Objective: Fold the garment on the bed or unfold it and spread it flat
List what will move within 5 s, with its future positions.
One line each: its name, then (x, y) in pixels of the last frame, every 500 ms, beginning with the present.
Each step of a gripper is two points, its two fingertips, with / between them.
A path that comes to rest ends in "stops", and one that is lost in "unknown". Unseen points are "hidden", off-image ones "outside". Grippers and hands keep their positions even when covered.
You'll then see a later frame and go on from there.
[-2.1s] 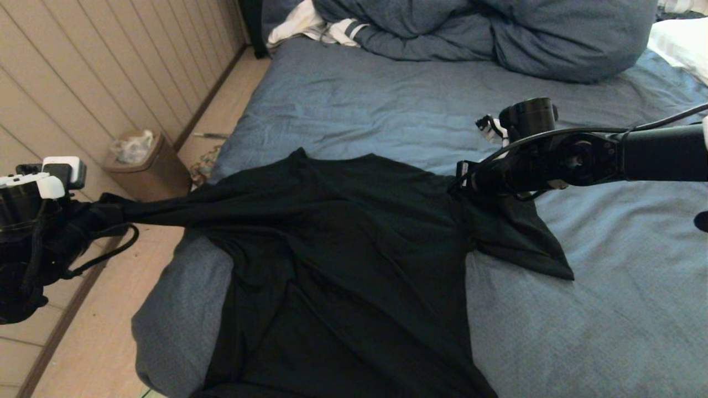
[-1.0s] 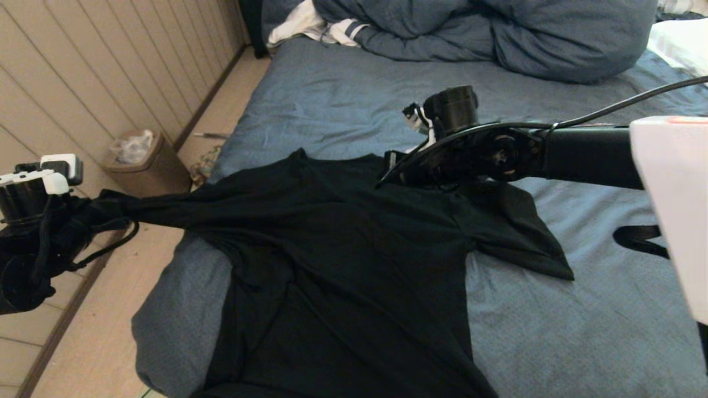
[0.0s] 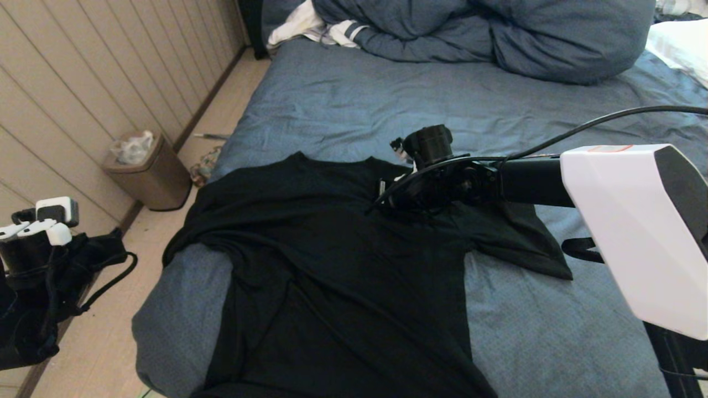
robot's left gripper: (83, 240)/(115, 234) (51, 223)/(106, 212) (113, 264)/(168, 261) (133, 322)/(183, 326) (164, 348)/(212, 361) (198, 342)/(242, 352) (215, 345)/(245, 351) (230, 347)/(231, 347) (227, 347)/(227, 347) stops
robot's right gripper: (374, 206)/(375, 206) (384, 192)/(385, 192) (435, 191)/(437, 191) (488, 286)/(501, 287) (476, 359)/(514, 355) (456, 351)/(502, 347) (451, 349)/(502, 346) (445, 347)/(496, 344) (436, 349)/(488, 345) (411, 321)/(458, 324) (436, 328)/(444, 328)

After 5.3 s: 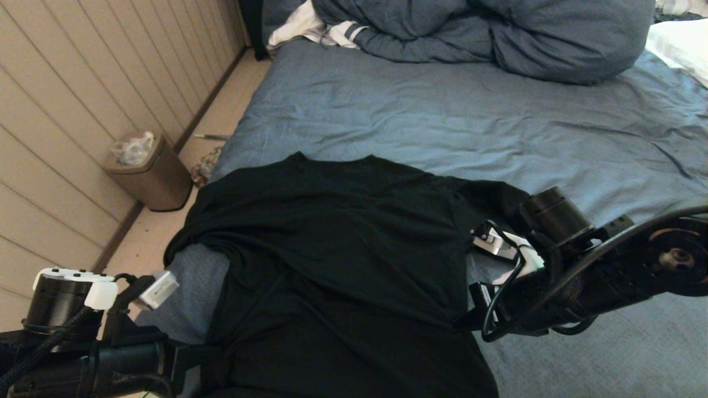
robot's left gripper: (218, 350)/(219, 350) (206, 343)/(207, 343) (198, 357)/(198, 357) (192, 384)/(193, 384) (189, 394)/(190, 394) (184, 385)/(186, 386) (168, 380)/(197, 393) (150, 261)/(175, 263) (185, 177)/(186, 177) (221, 144)/(221, 143) (269, 147)/(269, 147)
robot's right gripper: (455, 328)/(456, 328) (478, 316)/(479, 316) (490, 315)/(491, 316) (501, 305)/(503, 306) (500, 305)/(501, 305) (498, 306)/(504, 307) (490, 298)/(521, 304) (500, 227)/(523, 232) (476, 169)/(478, 170) (423, 150)/(425, 150) (401, 153)/(402, 153)

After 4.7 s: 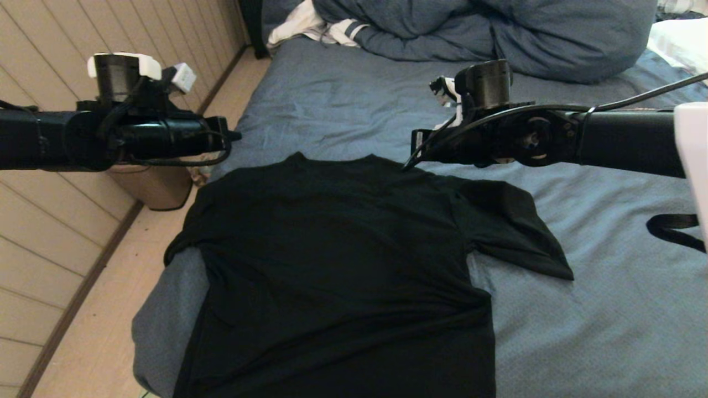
robot's left gripper: (237, 139)/(238, 139) (273, 152)/(273, 152) (260, 147)/(261, 147) (200, 162)/(201, 161) (222, 144)/(222, 144) (251, 153)/(251, 153) (257, 155)/(258, 155) (258, 153)/(258, 153) (253, 169)/(254, 169) (266, 186)/(267, 185) (254, 165)/(254, 165)
robot's right gripper: (411, 146)/(413, 147) (400, 153)/(401, 153) (419, 147)/(420, 147) (489, 162)/(491, 162) (474, 181)/(475, 181) (466, 193)/(468, 193) (475, 183)/(476, 183) (495, 163)/(497, 163) (506, 147)/(508, 147) (507, 141)/(508, 141) (501, 139)/(502, 139)

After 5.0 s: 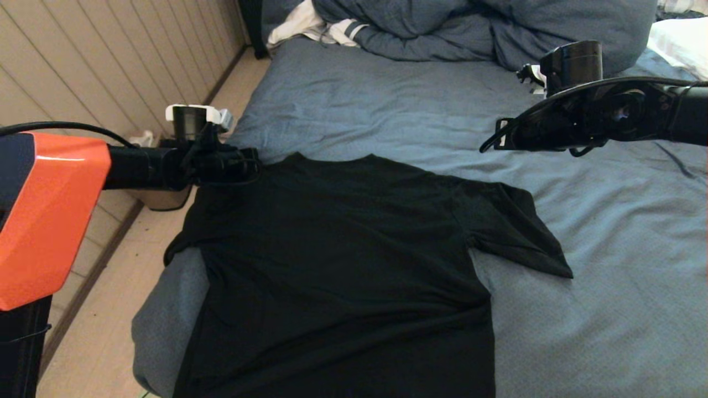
robot's left gripper: (254, 165)/(254, 165) (243, 156)/(244, 156) (249, 148)/(249, 148) (190, 158)/(190, 157) outside outside outside outside stops
robot's right gripper: (501, 139)/(502, 139) (490, 137)/(492, 137) (484, 158)/(485, 158) (551, 192)/(553, 192) outside outside outside outside outside stops

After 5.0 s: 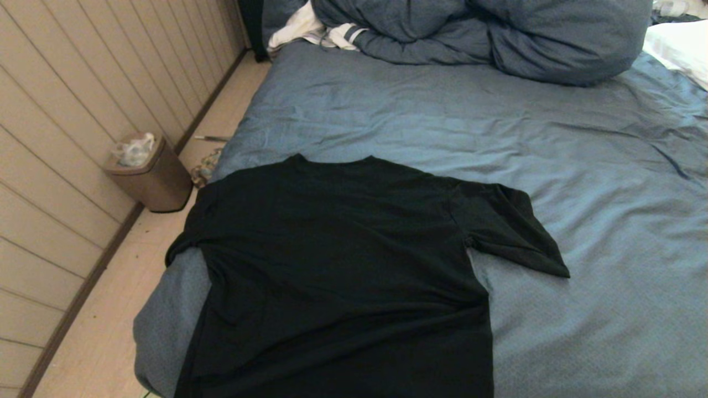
robot's right gripper: outside outside outside outside outside outside outside outside outside outside (684, 198)/(686, 198)

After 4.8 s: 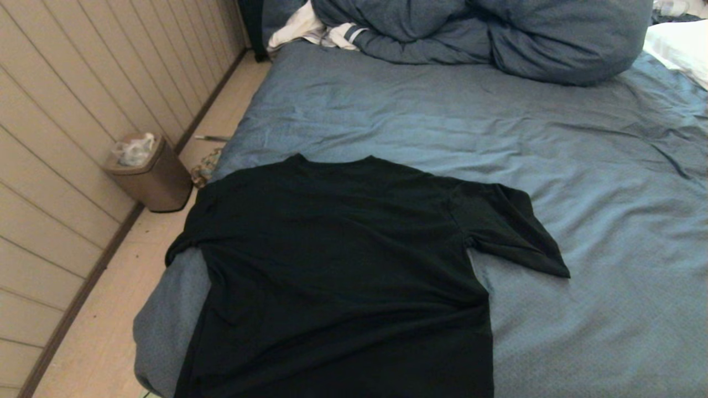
robot's left gripper: outside (96, 159)/(97, 159) (171, 164)/(172, 164) (188, 169)/(188, 169) (189, 171)/(189, 170) (187, 167)/(188, 167) (185, 164)/(186, 164) (184, 169)/(185, 169) (183, 176)/(184, 175) (187, 181)/(188, 181) (191, 186)/(192, 186)
robot's right gripper: outside (586, 186)/(588, 186) (537, 199)/(548, 202) (515, 212)/(548, 221) (518, 216)/(535, 221) (536, 209)/(538, 209) (564, 185)/(565, 186) (529, 159)/(530, 160) (471, 158)/(473, 159) (417, 175)/(419, 175) (392, 190)/(393, 190)

